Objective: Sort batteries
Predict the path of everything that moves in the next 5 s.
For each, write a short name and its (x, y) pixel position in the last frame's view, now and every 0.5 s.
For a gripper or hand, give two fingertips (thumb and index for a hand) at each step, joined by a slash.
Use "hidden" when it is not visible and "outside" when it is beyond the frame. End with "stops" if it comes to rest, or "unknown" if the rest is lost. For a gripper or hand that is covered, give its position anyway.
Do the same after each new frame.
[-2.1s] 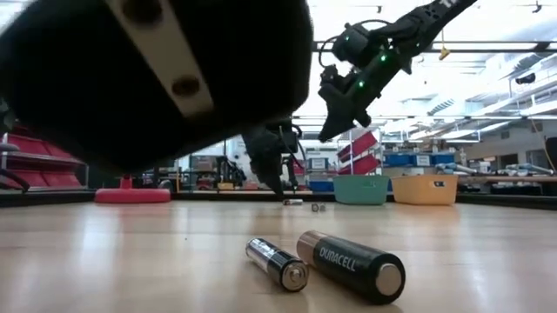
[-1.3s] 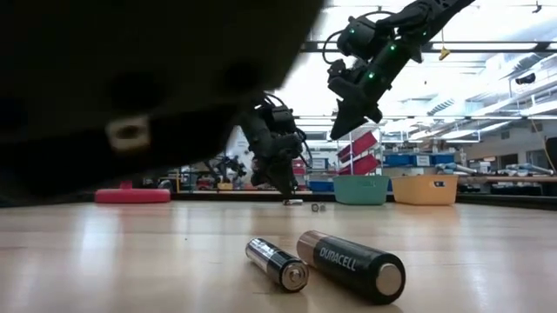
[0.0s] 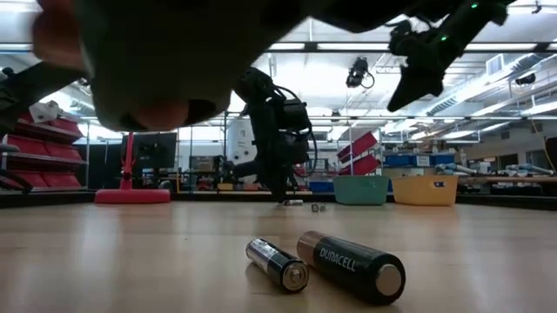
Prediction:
large Duracell battery: (350, 267) (350, 267) (350, 267) (350, 267) (350, 267) (350, 267) (350, 267) (350, 267) (350, 267) (344, 265) (334, 261)
human hand: (157, 118)/(44, 45) (251, 149)/(101, 141) outside outside outside outside outside outside outside outside outside
robot's left gripper: (280, 201)/(279, 201) (289, 196)/(289, 197) (299, 170)/(299, 170) (273, 100)/(272, 100) (229, 142)/(228, 142) (212, 202)/(211, 202) (212, 194)/(211, 194) (208, 155)/(207, 154) (229, 138)/(228, 137) (229, 165)/(228, 164) (229, 171)/(228, 170)
robot's right gripper: (389, 109)/(390, 110) (402, 99)/(403, 100) (399, 98)/(400, 99) (362, 134)/(363, 135) (347, 172)/(346, 175) (360, 140)/(344, 159) (382, 142)/(340, 156) (399, 193)/(319, 185) (467, 254)/(320, 225) (390, 278)/(300, 247) (379, 280)/(306, 252)

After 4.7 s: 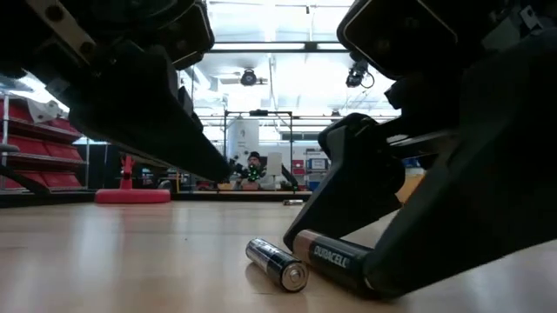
large Duracell battery: (341, 263) (330, 259) (324, 257) (345, 257) (380, 233) (387, 179) (395, 130) hidden hidden hidden hidden
robot's left gripper: (226, 173)/(226, 172) (229, 170)/(229, 169) (229, 170)/(229, 169) (227, 165)/(227, 164) (228, 163)/(227, 162) (228, 163)/(228, 162) (241, 158)/(241, 158) (261, 155)/(261, 154) (297, 164)/(297, 164) (261, 170)/(261, 170) (264, 165)/(264, 163)
robot's right gripper: (383, 277)/(304, 249) (378, 280)/(307, 252) (363, 276)/(313, 256) (380, 253)/(322, 239) (404, 243)/(345, 232) (407, 155)/(363, 160) (406, 120)/(380, 121) (380, 115)/(381, 109) (345, 133)/(357, 131) (350, 164)/(364, 161) (317, 141)/(331, 145)

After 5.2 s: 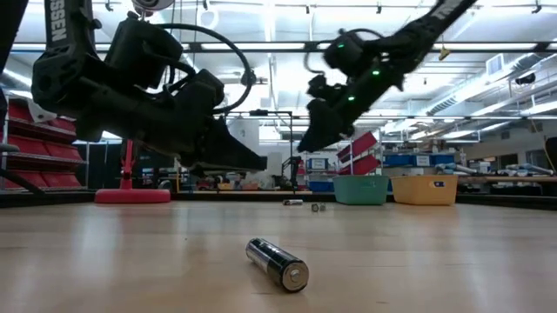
robot's left gripper: (265, 166)/(266, 165) (227, 200)/(228, 199) (222, 197)/(222, 196) (221, 199)/(222, 197) (222, 198)/(222, 197) (227, 187)/(228, 186) (229, 182)/(230, 181) (229, 183)/(230, 181) (229, 182)/(230, 181) (240, 173)/(241, 172) (248, 165)/(248, 164)
robot's right gripper: (299, 150)/(309, 150) (292, 182)/(291, 177) (296, 194)/(292, 192) (298, 205)/(295, 204) (310, 199)/(310, 199) (351, 127)/(351, 127) (405, 141)/(405, 141) (418, 174)/(423, 174) (408, 169)/(417, 171) (387, 136)/(395, 140) (334, 118)/(337, 125)

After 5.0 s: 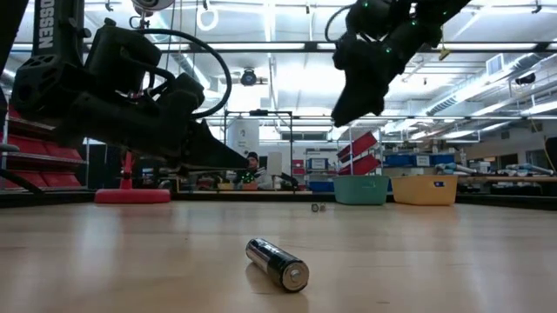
small dark battery: (315, 208) (315, 208) (315, 208) (315, 208) (313, 208) (311, 208) (311, 208) (315, 208) (322, 208) (330, 208) (340, 208)
robot's left gripper: (248, 165)/(248, 164) (246, 165)/(247, 164) (252, 161)/(253, 160) (247, 176)/(248, 175) (247, 176)/(248, 175) (247, 176)/(248, 175) (247, 176)/(248, 175) (247, 177)/(248, 176) (243, 190)/(244, 188) (241, 193)/(242, 191) (232, 208)/(233, 207)
robot's right gripper: (334, 118)/(337, 125) (332, 128)/(328, 135) (318, 185)/(318, 185) (321, 203)/(321, 195) (321, 209)/(322, 207) (323, 219)/(323, 216) (332, 211)/(332, 209) (378, 178)/(379, 173) (406, 162)/(416, 156) (412, 178)/(428, 170) (348, 151)/(356, 159)

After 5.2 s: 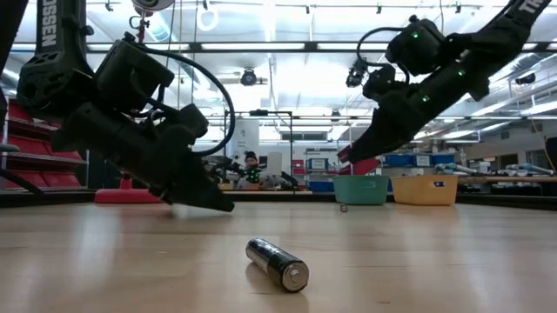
small dark battery: (344, 209) hidden (375, 209) (390, 209) (405, 209) (424, 209) (437, 209) hidden hidden hidden hidden
robot's left gripper: (232, 209)/(232, 208) (232, 209)/(232, 209) (232, 210)/(232, 209) (231, 210)/(232, 210) (237, 203)/(238, 203) (243, 199)/(243, 199) (243, 199)/(243, 199) (243, 199)/(243, 199) (242, 199)/(243, 200) (243, 200)/(243, 200) (261, 169)/(257, 168)
robot's right gripper: (348, 156)/(350, 160) (352, 212)/(352, 208) (365, 227)/(363, 222) (384, 226)/(379, 217) (443, 202)/(430, 201) (432, 211)/(417, 206) (453, 221)/(445, 219) (432, 179)/(426, 175) (413, 156)/(418, 151) (413, 157)/(425, 151) (382, 139)/(387, 153)

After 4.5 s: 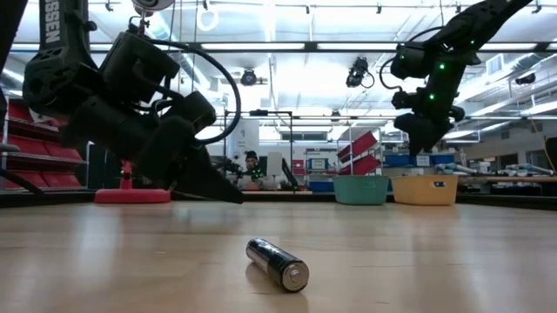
slim black and silver battery: (277, 264) (277, 264) (277, 264) (280, 264) (296, 264) (347, 231) (370, 188) (376, 169) (374, 170) hidden hidden
robot's left gripper: (243, 200)/(243, 200) (261, 169)/(257, 168) (249, 129)/(218, 115) (278, 204)/(238, 212) (287, 271)/(244, 293) (329, 233)/(329, 235) (348, 191)/(350, 191) (358, 171)/(359, 170) (357, 175)/(358, 174) (340, 162)/(344, 162) (306, 132)/(314, 134)
robot's right gripper: (413, 157)/(425, 151) (382, 139)/(387, 153) (385, 76)/(369, 112) (440, 4)/(406, 71) (455, 83)/(423, 144) (452, 198)/(425, 228) (402, 183)/(393, 194) (379, 166)/(374, 181) (375, 181)/(374, 182) (363, 172)/(363, 173) (403, 141)/(404, 142)

